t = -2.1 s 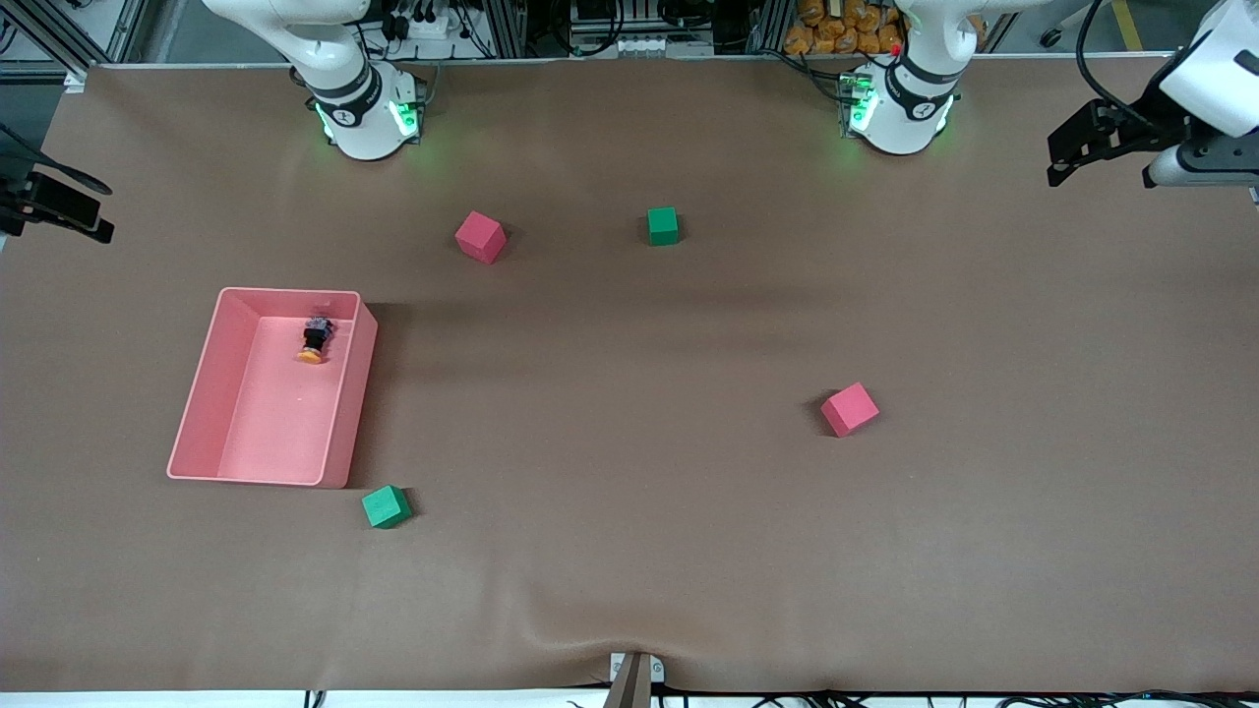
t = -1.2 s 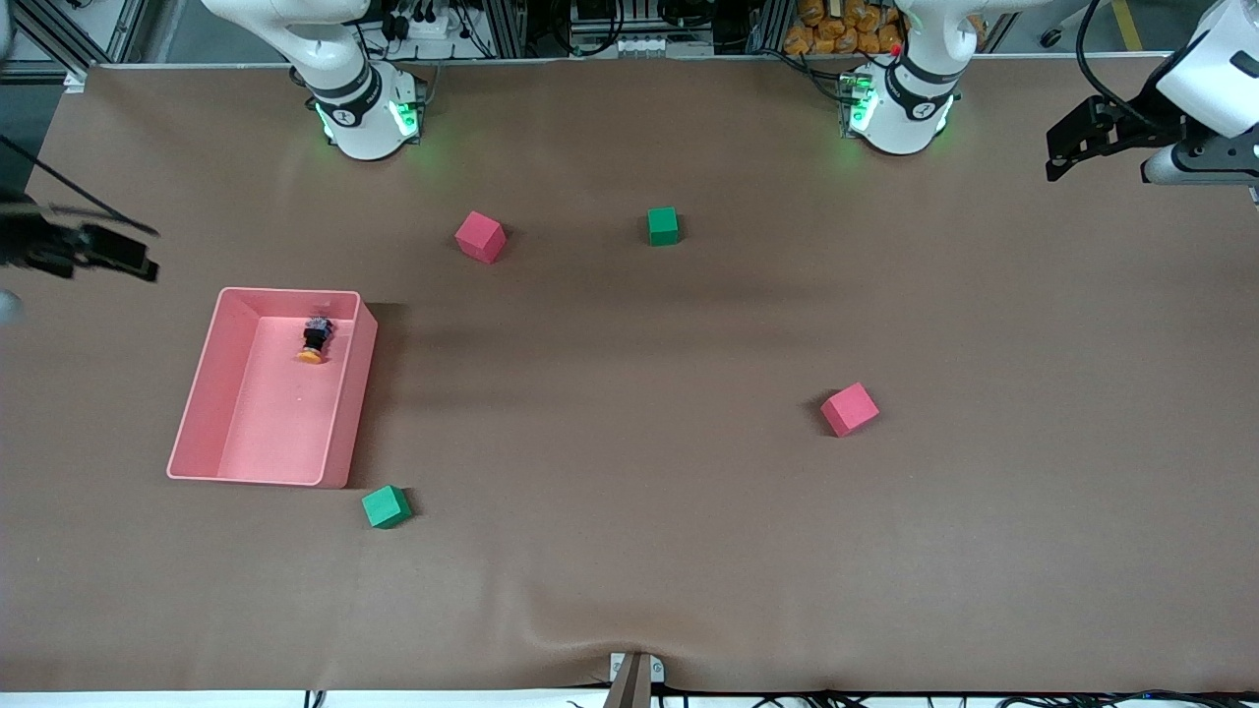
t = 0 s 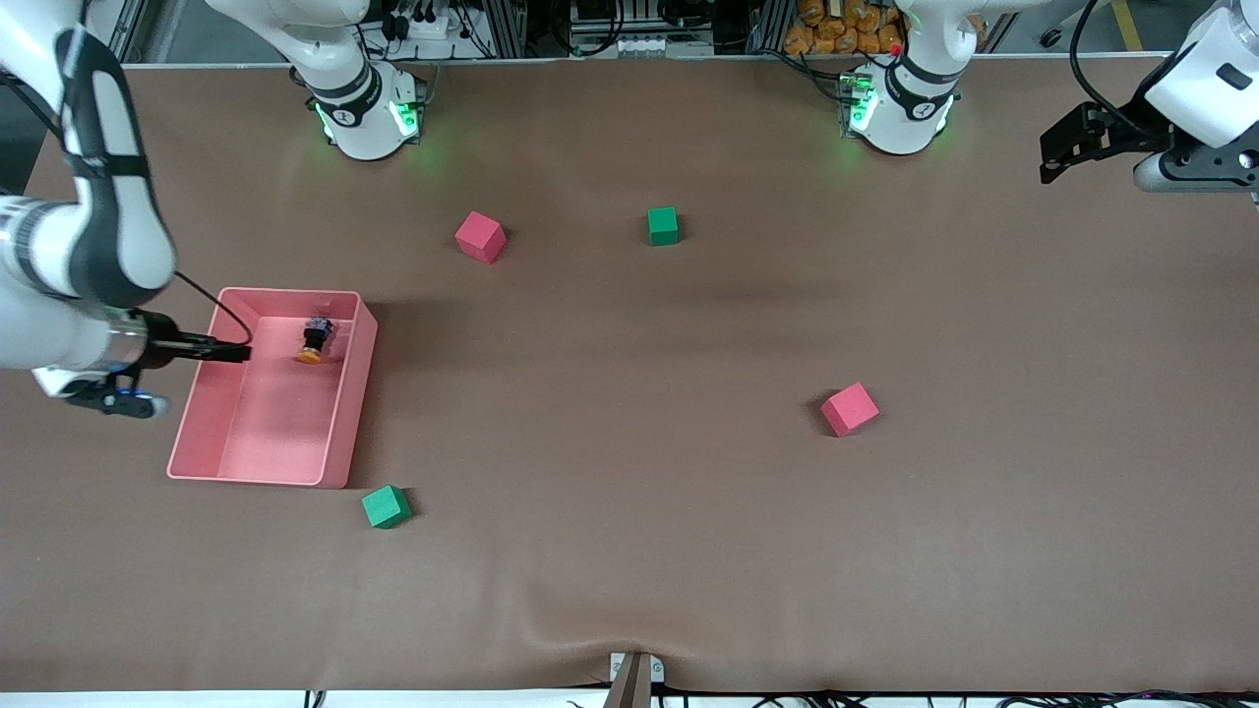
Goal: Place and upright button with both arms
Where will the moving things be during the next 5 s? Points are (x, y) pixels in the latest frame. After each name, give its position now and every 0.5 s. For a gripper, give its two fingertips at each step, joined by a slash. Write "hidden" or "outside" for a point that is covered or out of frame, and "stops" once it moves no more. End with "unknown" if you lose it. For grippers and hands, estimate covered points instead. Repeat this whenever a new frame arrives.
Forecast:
black button with orange cap: (315, 338) (315, 338) (315, 338) (313, 339) (318, 345) (371, 347) (424, 350) (482, 354) (552, 363) (623, 371) (661, 376)
robot's left gripper: (1046, 177)/(1133, 177) (1045, 179)/(1132, 178) (1049, 195)/(1137, 194) (1052, 195)/(1140, 195) (1051, 195)/(1140, 195) (1051, 195)/(1139, 195) (1039, 185)/(1126, 185) (1015, 178)/(1100, 180) (1006, 180)/(1089, 181) (953, 198)/(1031, 202) (917, 231)/(990, 238)
robot's right gripper: (197, 344)/(249, 353) (281, 343)/(328, 348) (293, 338)/(339, 342) (307, 336)/(333, 339) (283, 345)/(305, 346) (244, 337)/(269, 334) (335, 337)/(362, 329) (485, 358)/(512, 355) (615, 364)/(639, 365) (654, 362)/(676, 365) (624, 375)/(677, 382)

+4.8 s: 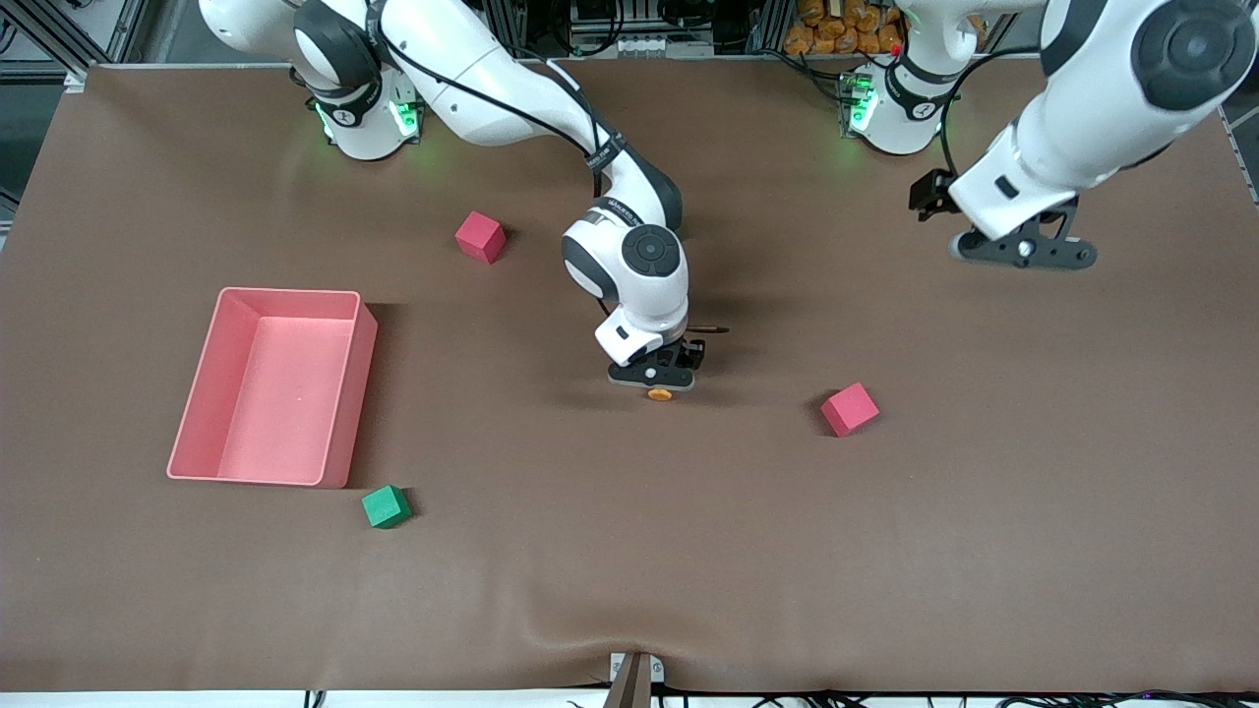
robot's left gripper: (924, 217)/(999, 223) (903, 239)/(974, 244) (809, 232)/(877, 232) (717, 273)/(778, 275) (646, 299)/(700, 306) (644, 341)/(695, 352) (641, 359)/(689, 369) (646, 363)/(686, 368) (641, 361)/(679, 363) (641, 367)/(675, 369) (649, 371)/(672, 373)
robot's right gripper: (643, 371)/(680, 374) (574, 381)/(632, 390) (402, 379)/(468, 386) (173, 300)/(246, 302) (73, 240)/(150, 245) (46, 199)/(128, 197) (52, 198)/(133, 199) (55, 206)/(133, 212) (54, 209)/(133, 211) (47, 208)/(127, 210) (35, 209)/(114, 213)

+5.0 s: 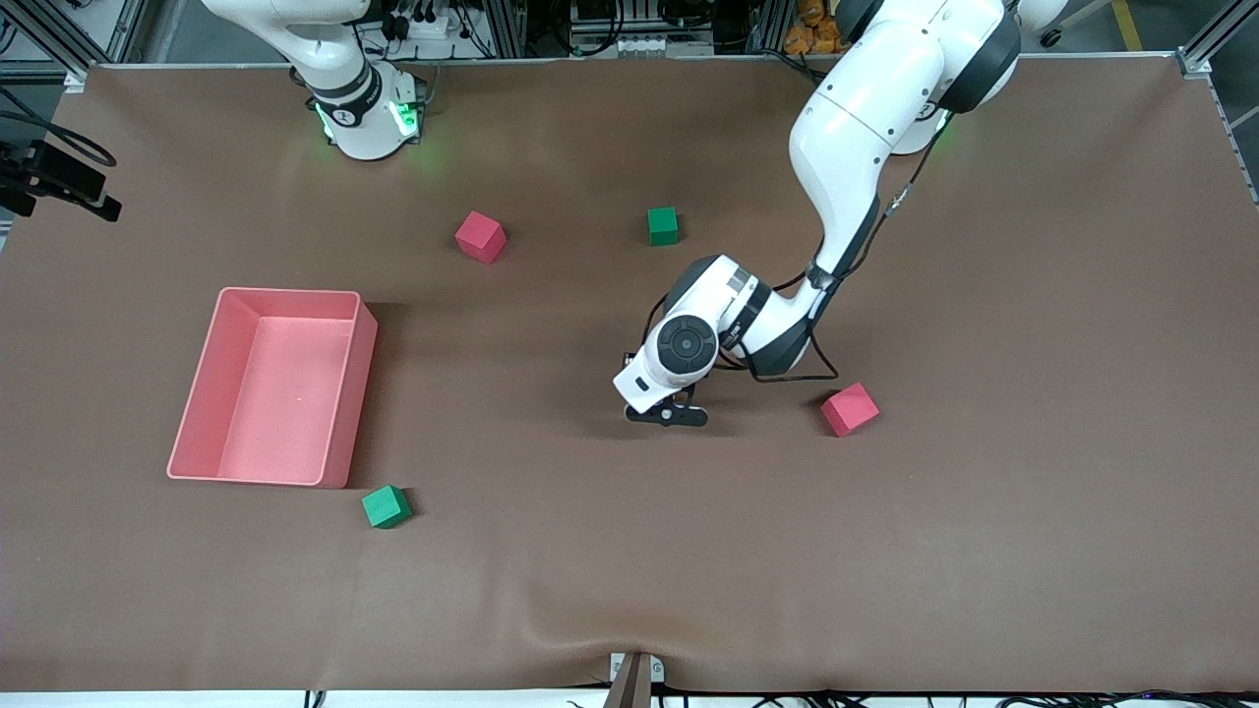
black button with orange cap: hidden hidden (591, 354) (564, 338) (539, 323) (544, 325) (548, 326) stops
robot's left gripper: (649, 371)/(672, 373) (630, 374)/(653, 373) (563, 347)/(587, 344) (543, 347)/(567, 344) (526, 333)/(550, 332) (532, 339)/(554, 341) (538, 342)/(560, 345) (549, 345)/(571, 347) (538, 334)/(576, 337) (525, 297)/(573, 297) (520, 273)/(571, 266)
robot's right gripper: (35, 209)/(114, 214) (35, 214)/(116, 218) (37, 215)/(117, 219) (39, 217)/(120, 220) (37, 219)/(119, 222) (34, 223)/(116, 226) (33, 225)/(115, 228) (30, 227)/(112, 231) (17, 234)/(98, 239) stops

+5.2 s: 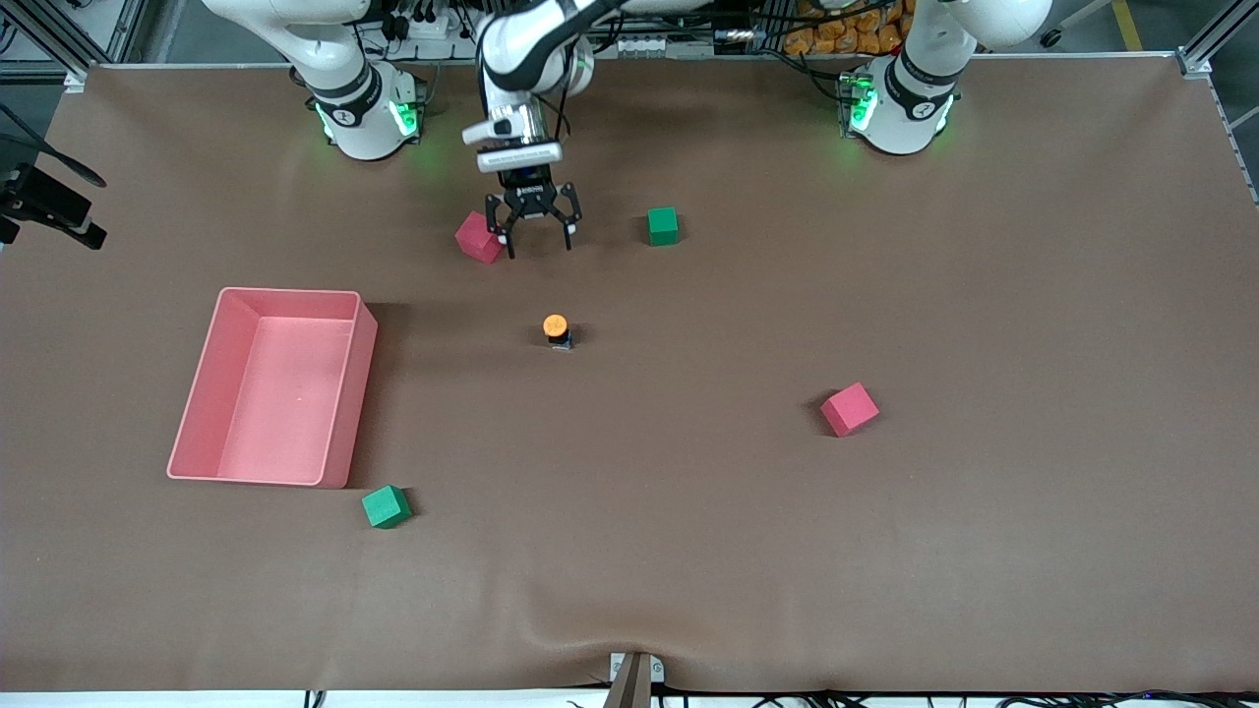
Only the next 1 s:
robot's left gripper: (515, 259)/(567, 250) (521, 225)/(583, 211) (662, 221)/(733, 194)

